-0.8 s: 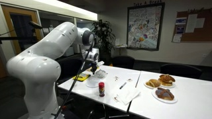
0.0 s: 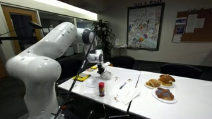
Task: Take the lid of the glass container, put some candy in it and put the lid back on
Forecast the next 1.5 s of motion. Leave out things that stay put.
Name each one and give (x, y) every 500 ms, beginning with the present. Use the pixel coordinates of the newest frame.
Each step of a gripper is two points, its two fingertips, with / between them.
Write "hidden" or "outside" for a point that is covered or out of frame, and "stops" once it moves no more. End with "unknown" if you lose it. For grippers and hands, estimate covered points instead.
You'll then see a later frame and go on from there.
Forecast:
glass container with lid: (106, 75) (112, 77) stops
gripper: (102, 76)/(102, 76) (108, 78)/(108, 78) (108, 75)/(108, 75) (107, 71)/(106, 71)

